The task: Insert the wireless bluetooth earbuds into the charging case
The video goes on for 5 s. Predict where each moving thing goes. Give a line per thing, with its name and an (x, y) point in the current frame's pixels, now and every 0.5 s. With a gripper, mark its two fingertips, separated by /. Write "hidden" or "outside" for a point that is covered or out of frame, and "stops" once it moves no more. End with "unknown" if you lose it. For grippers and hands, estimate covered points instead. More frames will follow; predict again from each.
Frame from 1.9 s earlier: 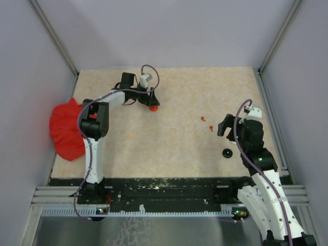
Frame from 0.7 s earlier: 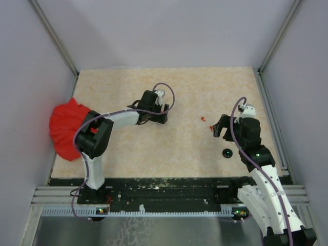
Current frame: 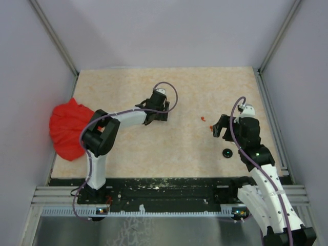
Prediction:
orange charging case: hidden hidden hidden (172, 125) (177, 127) (179, 128) (178, 125) (178, 123) (172, 125) (168, 128) (167, 131)
robot's left gripper: (152, 115)/(164, 116) (153, 115)/(162, 116) (156, 117)/(164, 121) (168, 122)/(175, 129) (175, 124)/(180, 132) (177, 123)/(182, 132) (177, 123)/(182, 132) (169, 123)/(175, 137) (162, 123)/(165, 134) (165, 129)/(164, 138) (165, 129)/(164, 134)
robot's right gripper: (214, 126)/(230, 128) (213, 126)/(229, 128) (204, 126)/(218, 127) (193, 120)/(204, 120) (180, 121)/(188, 120) (177, 124)/(183, 123) (177, 129)/(178, 129) (177, 126)/(178, 125) (171, 129)/(172, 127) (168, 132)/(168, 129) (166, 135)/(167, 132)

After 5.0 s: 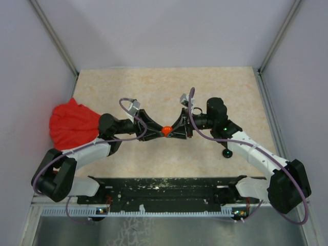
orange charging case: (167, 131) (167, 133) (167, 134) (165, 134) (163, 133) (163, 134) (164, 139) stops
robot's left gripper: (165, 129)/(164, 134) (165, 130)/(165, 134) (166, 135)/(165, 139) (164, 138)/(164, 138) (163, 136)/(163, 138) (163, 137)/(163, 139) (163, 141)/(163, 143) stops
robot's right gripper: (166, 135)/(167, 132) (166, 137)/(166, 134) (166, 138)/(166, 135) (165, 138)/(166, 135) (164, 136)/(165, 130) (164, 134)/(165, 129) (164, 131)/(166, 125) (164, 136)/(166, 128) (166, 133)/(167, 127) (166, 131)/(168, 125) (166, 133)/(166, 130)

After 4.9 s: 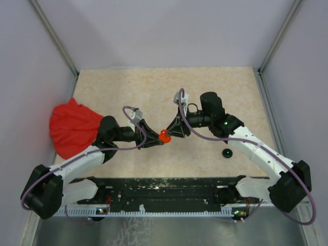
orange charging case: (165, 136) (166, 138) (165, 141) (165, 142) (162, 138) (158, 130) (153, 124) (150, 121) stops
robot's left gripper: (164, 140)/(164, 142) (164, 141)/(164, 144) (163, 144)/(163, 148) (164, 144)/(163, 146) (161, 141)/(161, 144) (157, 133)/(158, 135) (151, 125)/(152, 128) (148, 125)/(150, 127) stops
robot's right gripper: (165, 133)/(166, 129) (166, 134)/(167, 132) (166, 137)/(166, 135) (165, 138)/(166, 136) (164, 137)/(166, 132) (182, 122)/(188, 118) (202, 127)/(209, 126) (209, 128)/(215, 128) (207, 126)/(213, 126) (207, 130)/(212, 129) (208, 129)/(211, 129)

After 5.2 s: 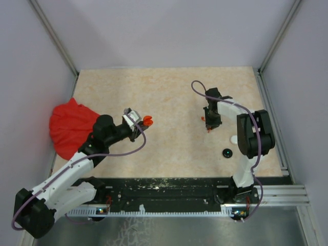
orange charging case: (148, 121) (152, 121) (159, 118) (165, 116) (167, 117) (168, 117) (168, 117) (168, 117) (167, 118) (163, 121) (157, 125)
robot's left gripper: (146, 124)/(148, 126) (150, 123)/(151, 126) (159, 120)/(160, 123) (164, 118)/(166, 121) (168, 120)/(169, 122) (168, 119)/(169, 122) (169, 120)/(170, 122) (168, 119)/(170, 122) (168, 119)/(169, 121) (163, 124)/(164, 126) (156, 128)/(158, 129)
robot's right gripper: (208, 129)/(211, 129) (200, 116)/(203, 115) (189, 106)/(191, 105) (173, 113)/(176, 112) (171, 113)/(173, 112) (170, 115)/(172, 113) (169, 114)/(171, 113) (169, 115)/(171, 113) (167, 119)/(172, 113) (170, 116)/(178, 110) (190, 115)/(198, 113)

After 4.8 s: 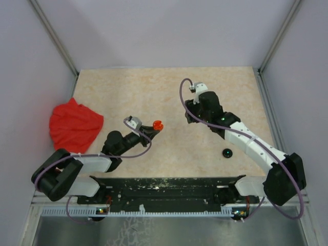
orange earbud: hidden hidden hidden hidden (186, 128) (186, 133) (187, 134) (188, 135) (184, 134) (182, 133) (184, 134)
robot's right gripper: (186, 114)/(195, 111) (201, 119)/(207, 118) (201, 118)/(205, 119) (200, 117)/(203, 117) (185, 126)/(187, 125) (182, 133)/(186, 133) (188, 131)/(190, 131) (187, 133)/(190, 133) (184, 132)/(187, 132) (179, 131)/(180, 131) (185, 132)/(187, 133)

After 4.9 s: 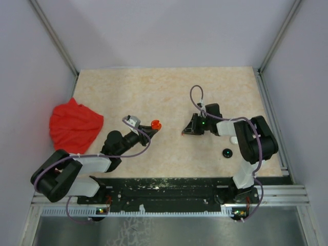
orange earbud: (183, 134) (191, 134) (191, 134) (191, 134) (191, 134) (187, 138) (186, 138) (185, 138) (184, 139) stops
robot's right gripper: (183, 132)/(185, 132) (192, 132)/(193, 133) (195, 132)/(197, 133) (193, 128)/(198, 129) (186, 131)/(191, 131) (187, 134)/(192, 133) (182, 135)/(188, 135) (183, 137)/(187, 137) (183, 138)/(187, 138) (180, 137)/(183, 137) (178, 138)/(182, 137)

